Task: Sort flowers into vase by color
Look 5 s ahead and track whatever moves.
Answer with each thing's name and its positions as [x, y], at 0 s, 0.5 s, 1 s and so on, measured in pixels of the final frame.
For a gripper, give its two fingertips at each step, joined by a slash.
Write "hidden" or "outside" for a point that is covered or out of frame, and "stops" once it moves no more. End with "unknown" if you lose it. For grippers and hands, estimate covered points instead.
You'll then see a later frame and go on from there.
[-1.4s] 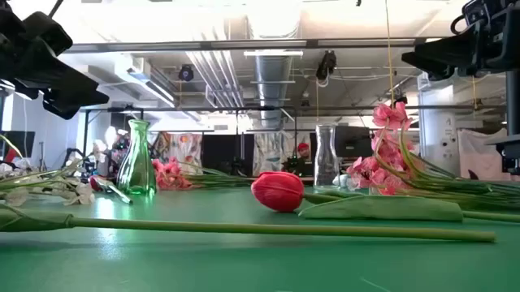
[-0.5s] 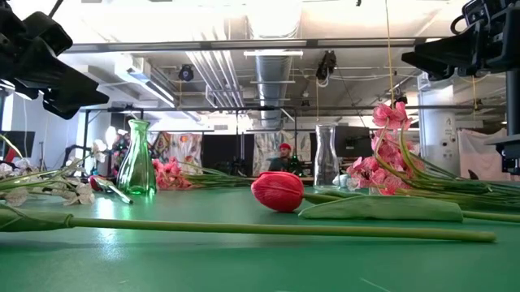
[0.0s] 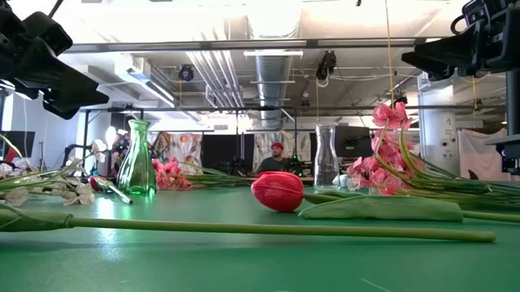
robot's left gripper: [105, 99]/[94, 88] [105, 99]/[94, 88] [105, 99]/[94, 88] [105, 99]/[94, 88] [116, 54]/[107, 35] [118, 39]/[108, 22] [118, 34]/[108, 16] [125, 59]/[117, 40] [130, 33]/[121, 12] [136, 35]/[130, 17] [141, 36]/[139, 21]
robot's right gripper: [410, 65]/[398, 71] [410, 65]/[398, 71] [410, 65]/[398, 71] [410, 65]/[398, 71] [410, 65]/[398, 71] [404, 65]/[396, 79] [392, 64]/[392, 87] [386, 60]/[389, 86] [411, 41]/[418, 66] [405, 23]/[411, 50] [407, 30]/[410, 56]

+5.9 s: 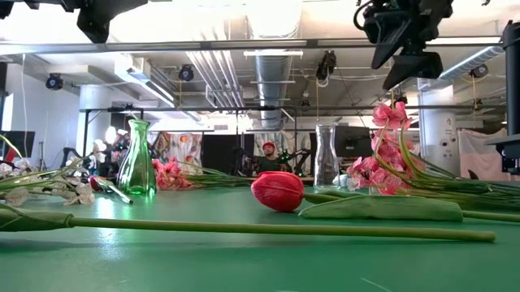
robot's left gripper: outside [158, 1]/outside [160, 7]/outside [160, 9]/outside [161, 11]/outside [161, 12]/outside [161, 13]/[162, 2] [162, 11]/outside [158, 12]/[163, 0] [157, 17]/[162, 6] [157, 20]/[162, 10]
robot's right gripper: [376, 71]/[386, 88] [374, 70]/[384, 87] [387, 83]/[402, 100] [403, 98]/[421, 110] [437, 133]/[456, 137] [444, 164]/[463, 165] [463, 170]/[478, 172] [461, 171]/[474, 171] [456, 172]/[466, 171] [449, 172]/[464, 171] [464, 186]/[480, 183]

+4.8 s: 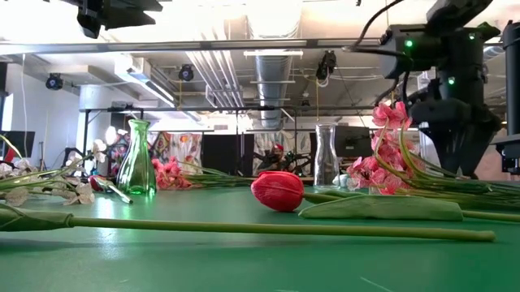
white flower bunch: [435, 174] [435, 172] [431, 168] [432, 166] [437, 166] [449, 168] [450, 170] [452, 170] [451, 168] [431, 137] [392, 78]
pink flower bunch: [406, 166] [406, 166] [399, 170] [397, 171] [396, 172] [396, 172] [396, 172] [396, 172] [397, 172] [390, 172] [375, 172]
robot's right gripper: [457, 177]/[474, 175] [453, 196]/[470, 196] [448, 192]/[456, 193] [456, 191]/[458, 192] [468, 191]/[473, 191] [493, 192]/[504, 190] [482, 176]/[502, 179] [501, 196]/[518, 193] [498, 194]/[500, 194] [476, 156]/[477, 156] [406, 84]/[407, 84]

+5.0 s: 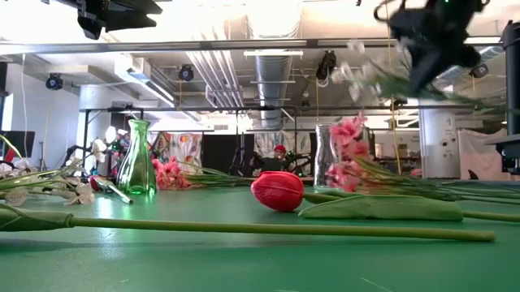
white flower bunch: [394, 84] [370, 24] [351, 9] [343, 20] [335, 30] [331, 40] [329, 49] [327, 63] [327, 84] [324, 92] [319, 96]
robot's right gripper: [410, 89]/[411, 90] [371, 25]/[372, 26] outside [323, 31]/[323, 32] [329, 47]/[329, 48] [325, 59]/[325, 59] [323, 62]/[327, 65] [322, 75]/[331, 81] [323, 83]/[339, 93] [334, 78]/[352, 93] [344, 75]/[360, 97]

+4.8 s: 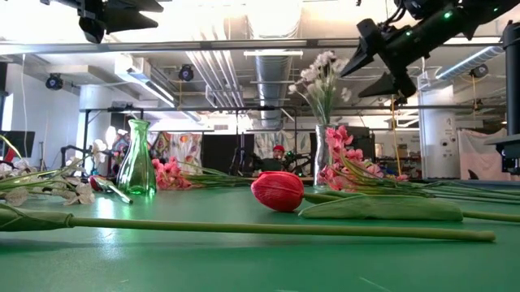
red tulip: [106, 187] [106, 187] [106, 187] [106, 187] [106, 187] [106, 187] [106, 187] [99, 186] [100, 182] [100, 171] [107, 134]
white blossom spray: [49, 182] [49, 182] [49, 182] [49, 182] [49, 182] [49, 182] [49, 182] [47, 183] [42, 182] [41, 176] [42, 170]
robot's left gripper: [159, 22]/[162, 11] [158, 30]/[161, 10] [142, 87]/[152, 67] [115, 144]/[132, 131] [92, 166]/[112, 159] [102, 184]/[123, 178] [96, 198]/[118, 194] [91, 198]/[102, 197] [91, 197]/[91, 197] [89, 174]/[89, 174] [91, 136]/[91, 136]
robot's right gripper: [342, 77]/[359, 96] [343, 68]/[359, 93] [346, 62]/[359, 89] [345, 54]/[357, 83] [346, 53]/[357, 82] [348, 57]/[360, 85] stops

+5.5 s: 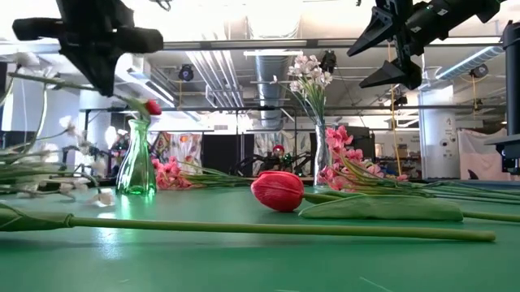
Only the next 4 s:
red tulip: [114, 97] hidden hidden hidden [315, 41] [247, 114] [213, 176] [213, 192] [212, 189]
white blossom spray: [44, 164] [53, 174] [63, 184] stops
robot's left gripper: [107, 96]/[107, 96] [137, 47]/[137, 47] outside outside outside [189, 110]/[189, 110] [168, 132]/[171, 127] [197, 178]/[204, 180] [194, 206]/[198, 214]
robot's right gripper: [349, 57]/[360, 85] [349, 57]/[360, 85] [349, 57]/[360, 85] [348, 54]/[358, 83] [357, 46]/[361, 78] [359, 47]/[363, 79] [374, 56]/[380, 91] [391, 56]/[394, 96] [391, 57]/[394, 96]

